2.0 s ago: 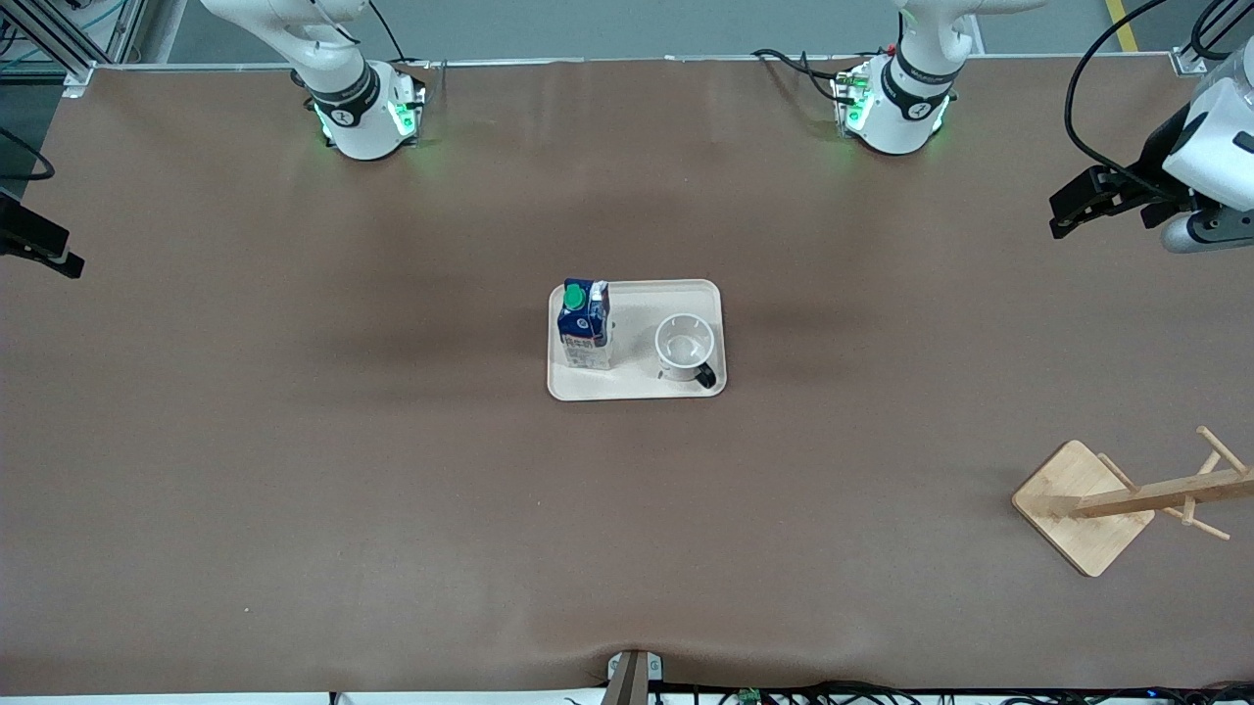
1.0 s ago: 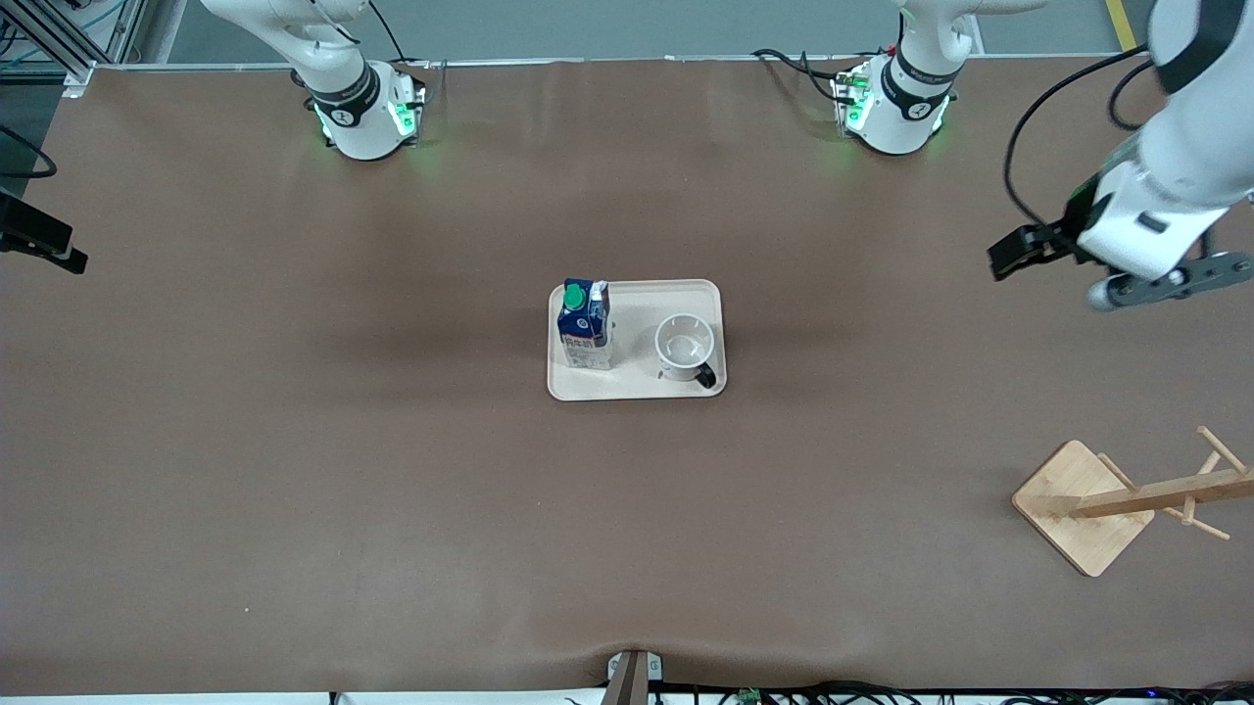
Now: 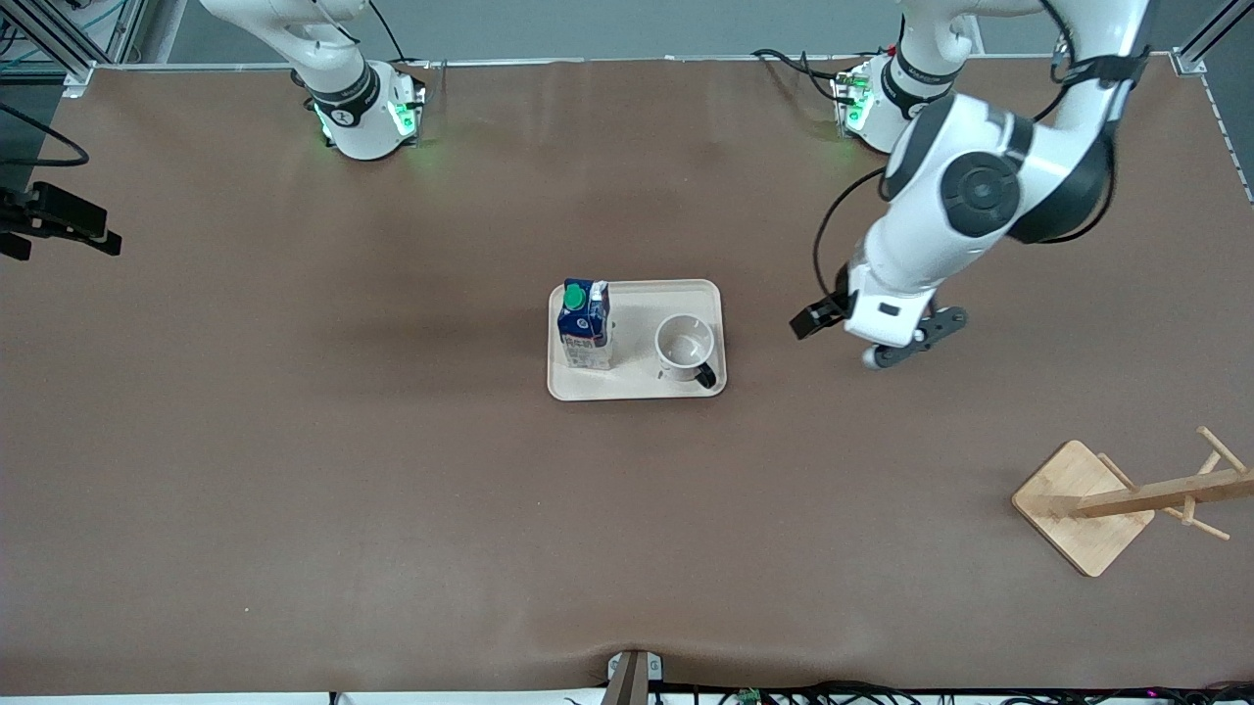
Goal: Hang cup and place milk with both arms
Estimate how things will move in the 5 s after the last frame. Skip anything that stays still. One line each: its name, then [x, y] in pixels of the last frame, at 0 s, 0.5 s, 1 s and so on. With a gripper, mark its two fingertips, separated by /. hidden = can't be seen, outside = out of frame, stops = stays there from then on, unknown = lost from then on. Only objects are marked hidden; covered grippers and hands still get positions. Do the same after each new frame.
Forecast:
white smiley mug: [684, 349] [684, 349] [684, 349] [684, 349] [684, 349] [683, 358] [720, 366] [819, 365] [918, 365] [1020, 369] [1097, 364]
robot's left gripper: [804, 331]/[856, 304] [741, 341]/[784, 307] [714, 333]/[748, 302] [694, 329]/[725, 303] [691, 331]/[707, 317] [696, 340]/[698, 338] [718, 349]/[720, 346] [832, 352]/[836, 350] [953, 360]/[957, 359] [1069, 373]/[1074, 373] [1141, 371]/[1146, 372]
robot's right gripper: [32, 252]/[116, 247] [51, 266]/[132, 261] [86, 261]/[161, 257] [121, 266]/[193, 259] [159, 301]/[223, 295] [266, 331]/[322, 332] [314, 324]/[374, 330] [383, 332]/[444, 342] [493, 313]/[555, 321] [542, 298]/[602, 305] [551, 304]/[608, 310]

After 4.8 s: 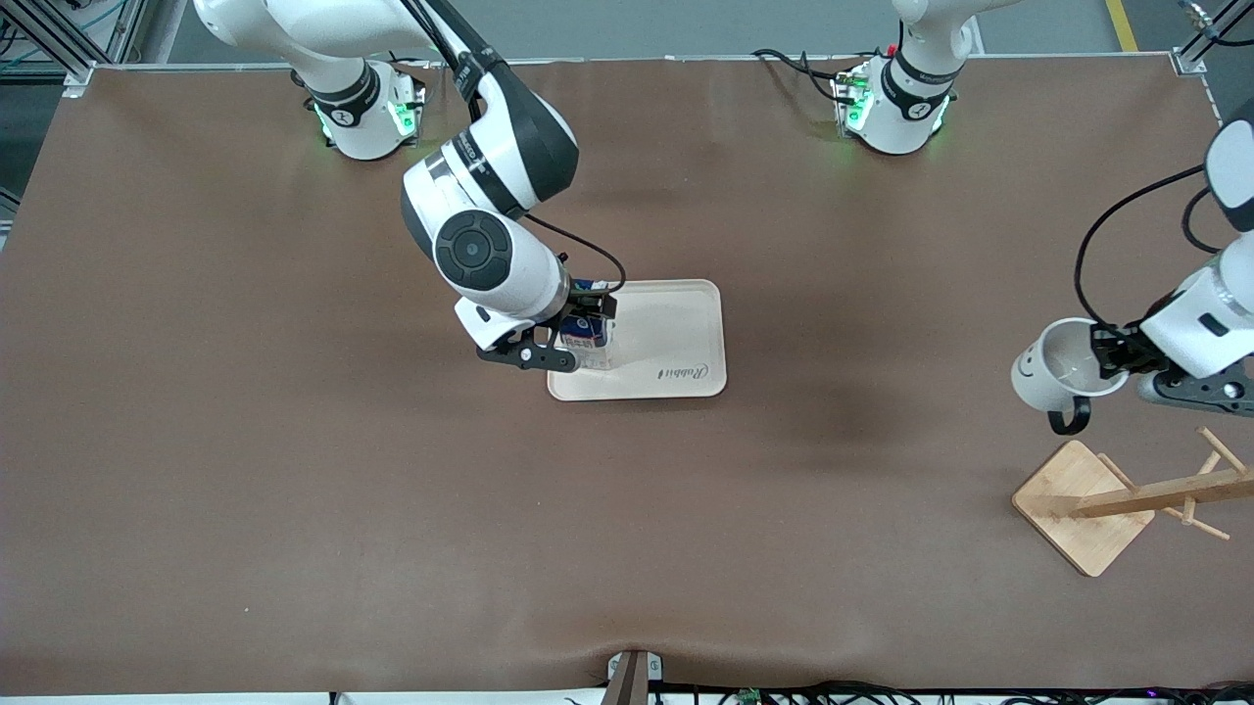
blue and white milk carton: [584, 325] [584, 325] [568, 328] [551, 331] [509, 326] [385, 328] [265, 335] [246, 346] [253, 357] stops
white smiley mug: [1066, 368] [1130, 360] [1153, 369] [1176, 377] [1198, 387] [1183, 431] [1177, 450] [1178, 449] [1179, 447] [1179, 447] [1174, 460]
robot's left gripper: [1108, 372]/[1113, 373] [1172, 366]/[1178, 368] [1215, 373]/[1221, 374] [1225, 388]/[1231, 390] [1248, 396]/outside outside [1222, 400]/outside [1212, 347]/outside [1177, 301]/outside [1130, 296]/[1214, 297] [1075, 280]/[1161, 286]
robot's right gripper: [541, 304]/[599, 312] [557, 298]/[614, 303] [557, 302]/[611, 307] [562, 299]/[593, 304] [489, 306]/[521, 315] [349, 305]/[379, 316] [209, 319]/[241, 324] [200, 331]/[230, 335] [214, 340]/[242, 342] [213, 341]/[243, 343] [199, 341]/[250, 345]

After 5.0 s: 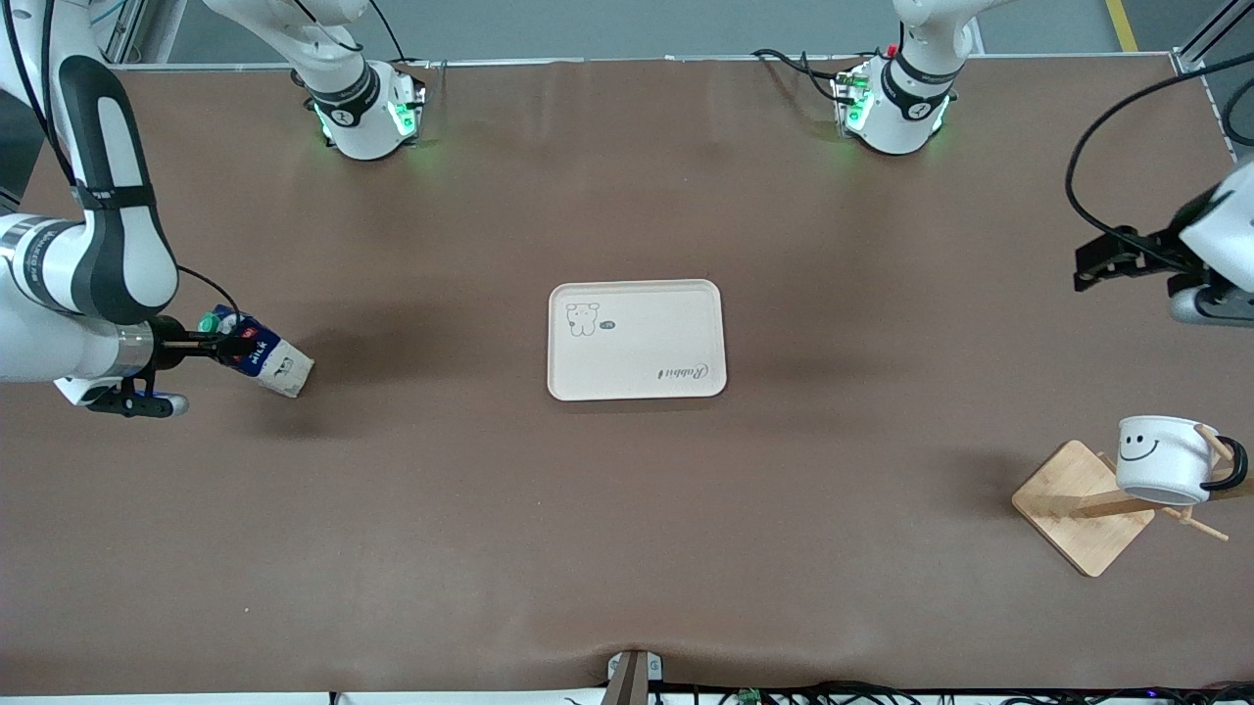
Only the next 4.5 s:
robot's left gripper: [1079, 282]/[1164, 288] [1074, 244]/[1158, 247] [1072, 231]/[1153, 229] [1077, 219]/[1159, 216] [1085, 220]/[1167, 215] [1062, 224]/[1148, 217] stops
robot's right gripper: [199, 340]/[250, 345] [199, 342]/[250, 346] [153, 357]/[210, 361] [87, 385]/[154, 387] [34, 357]/[111, 357] [9, 321]/[91, 319] [49, 245]/[126, 250] [37, 241]/[115, 248] stops

